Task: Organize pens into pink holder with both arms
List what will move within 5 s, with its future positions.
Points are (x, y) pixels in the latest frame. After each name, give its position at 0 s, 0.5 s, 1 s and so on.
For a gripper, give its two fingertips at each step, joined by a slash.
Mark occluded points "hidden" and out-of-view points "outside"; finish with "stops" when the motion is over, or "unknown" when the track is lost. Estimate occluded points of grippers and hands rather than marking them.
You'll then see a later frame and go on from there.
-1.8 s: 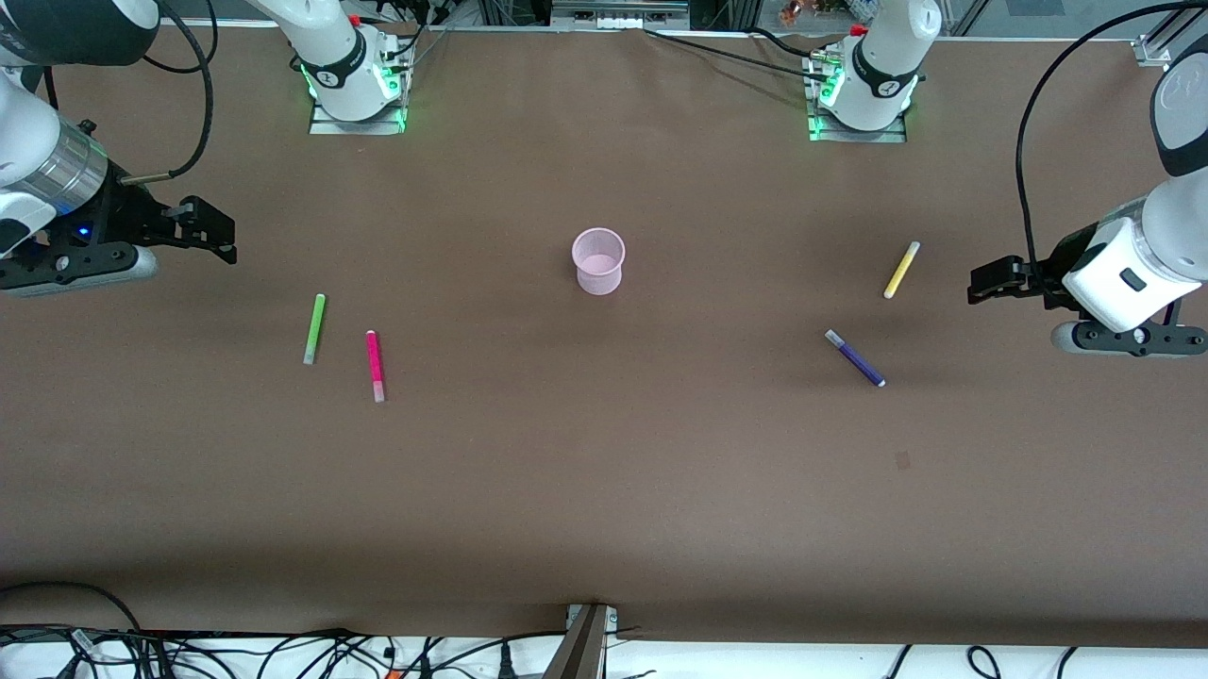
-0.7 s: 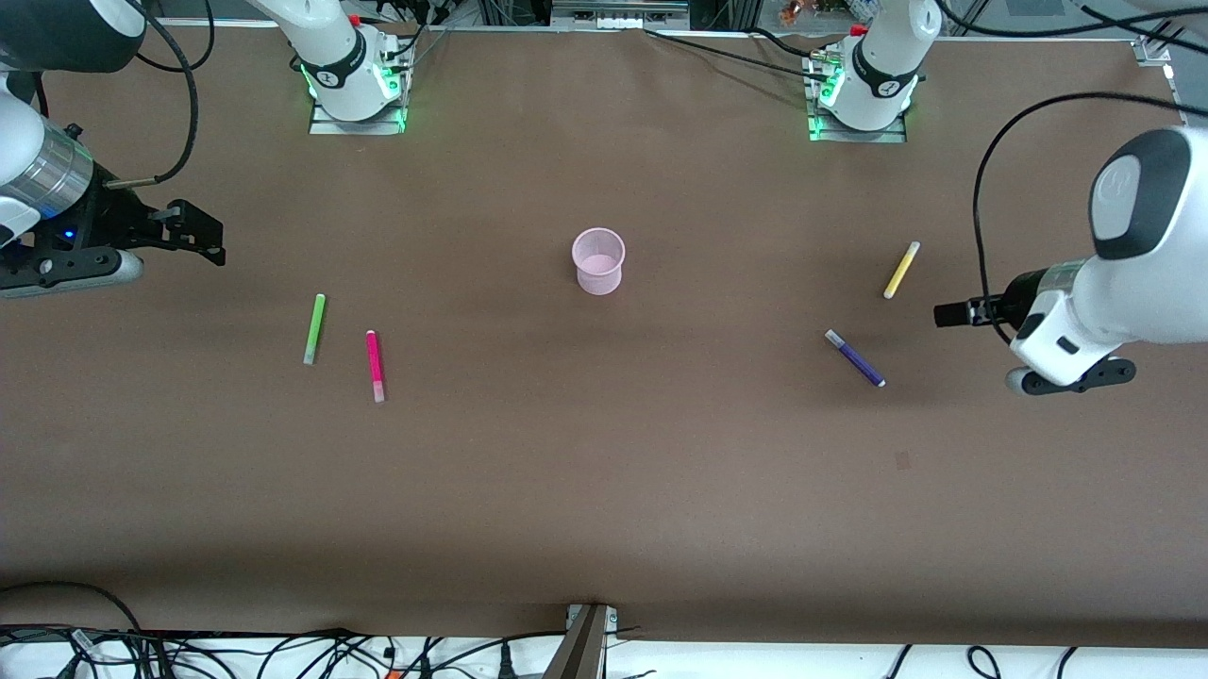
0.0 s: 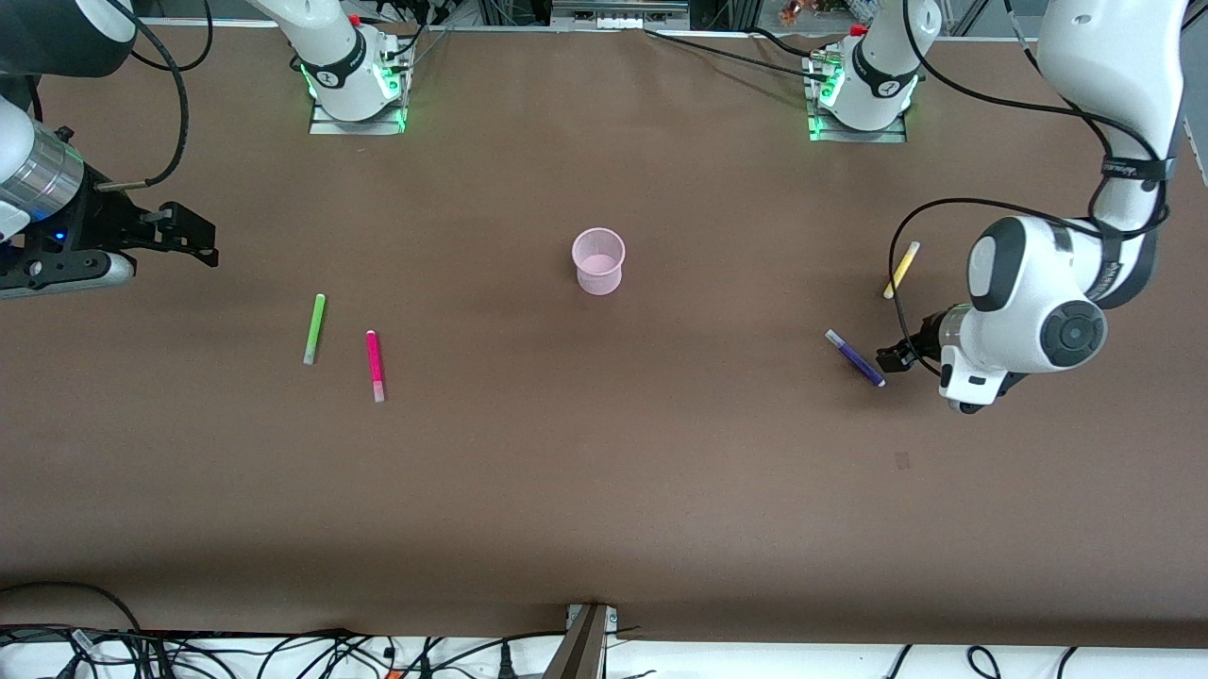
purple pen: (855, 358) (855, 358) (855, 358) (855, 358) (859, 350) (864, 337) (781, 306) (685, 272) (638, 258) (624, 258) (612, 256)
robot's left gripper: (881, 354)/(924, 325) (866, 372)/(899, 337) (850, 374)/(883, 340) (845, 370)/(872, 346) (855, 362)/(861, 357) (865, 350)/(873, 344) (745, 311)/(751, 303) (665, 284)/(669, 275) (634, 246)/(638, 238) (625, 266)/(630, 259) (617, 268)/(623, 261)
robot's right gripper: (137, 269)/(211, 260) (137, 270)/(211, 262) (138, 270)/(211, 262) (138, 270)/(211, 262) (135, 271)/(208, 263) (115, 278)/(183, 267) stops

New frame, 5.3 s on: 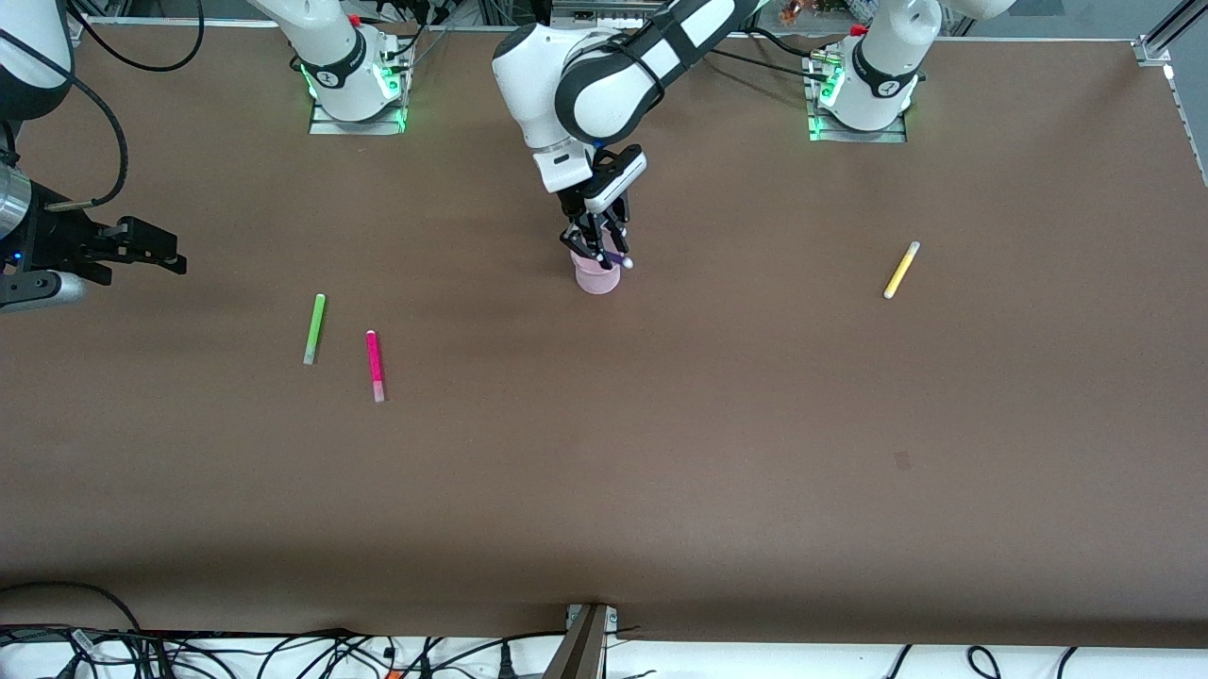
robot's left gripper: (606, 267)/(620, 252) (609, 283)/(641, 246) (695, 301)/(740, 258) (862, 301)/(926, 276) (948, 297)/(1018, 293) (947, 283)/(1017, 285) (947, 282)/(1017, 284) (946, 283)/(1015, 285) (935, 288)/(1003, 289) stops
robot's right gripper: (113, 277)/(181, 267) (114, 277)/(182, 267) (114, 277)/(182, 267) (116, 277)/(183, 267) (122, 279)/(190, 267) (173, 297)/(236, 284) (229, 310)/(286, 297) (309, 340)/(357, 327) (335, 358)/(374, 348) (351, 354)/(382, 347) (367, 345)/(375, 344)

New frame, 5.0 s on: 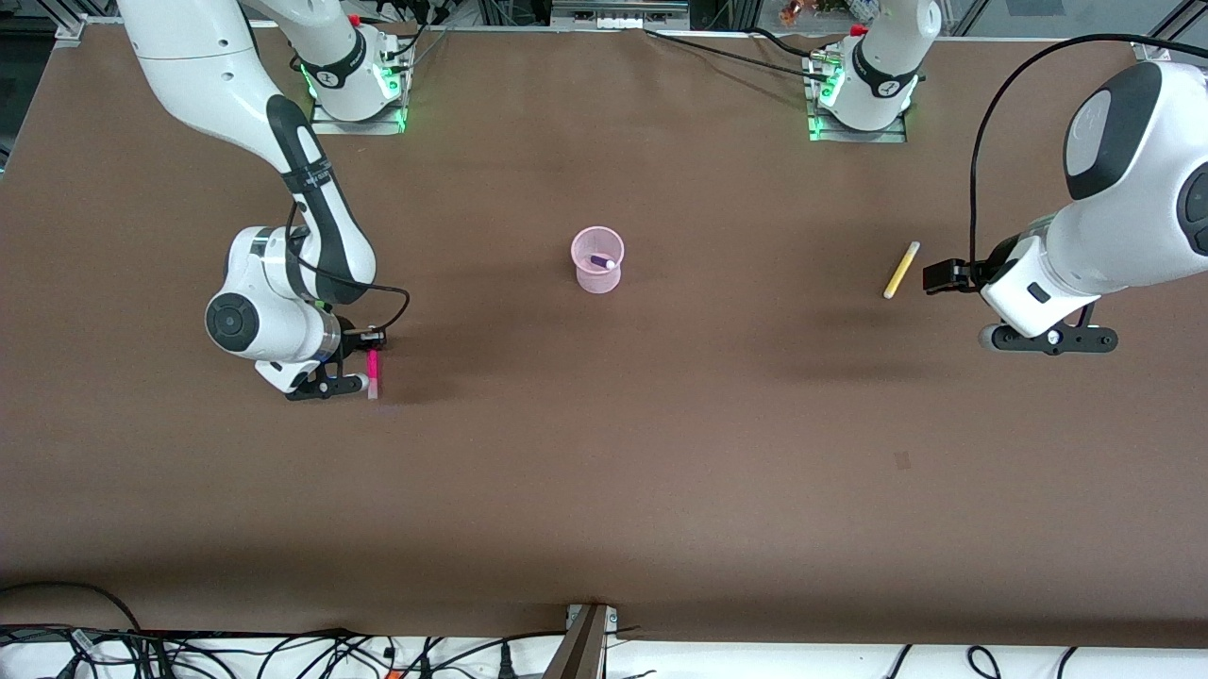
pink pen: (372, 364) (432, 311) (526, 234) (596, 203) (608, 222) (608, 236) (602, 245) stops
robot's right gripper: (366, 346)/(375, 345) (427, 290)/(436, 292) (530, 207)/(539, 210) (603, 181)/(612, 186) (610, 204)/(617, 209) (606, 219)/(619, 228) (551, 250)/(594, 273) (438, 292)/(487, 316) (292, 263)/(353, 273) (225, 236)/(290, 242) (215, 238)/(280, 245)

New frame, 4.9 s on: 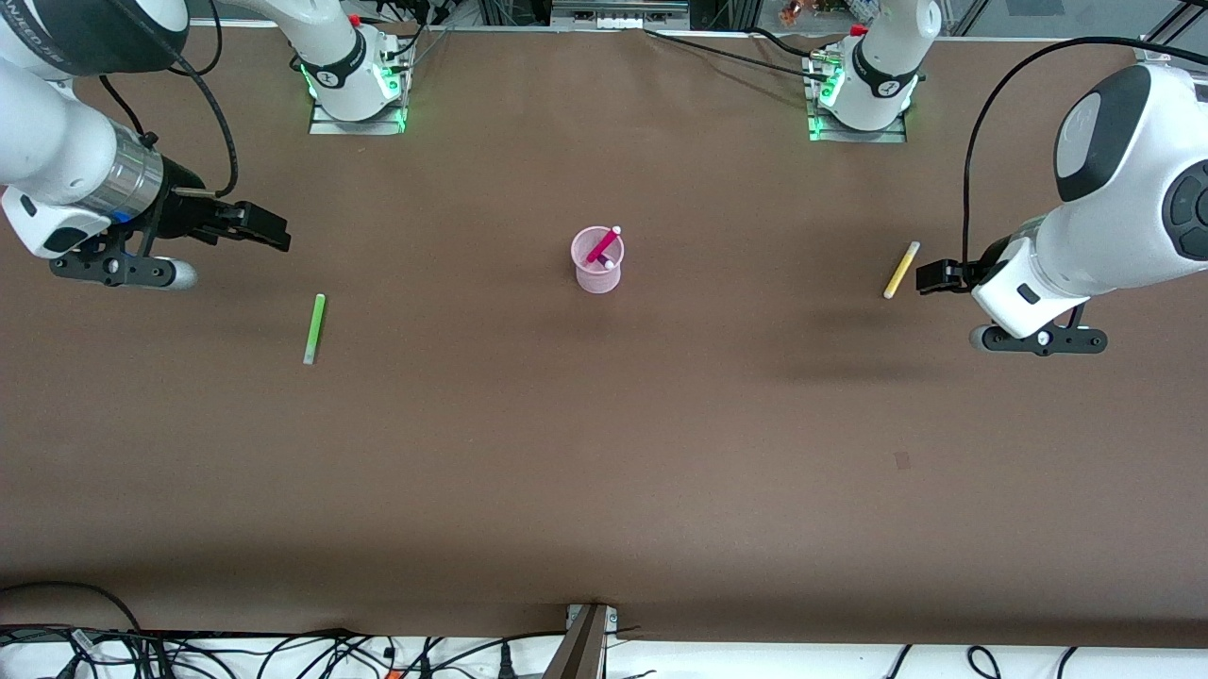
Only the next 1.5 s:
robot's right gripper: (219, 238)/(284, 244) (214, 238)/(278, 245) (205, 242)/(268, 246) (164, 240)/(232, 239)

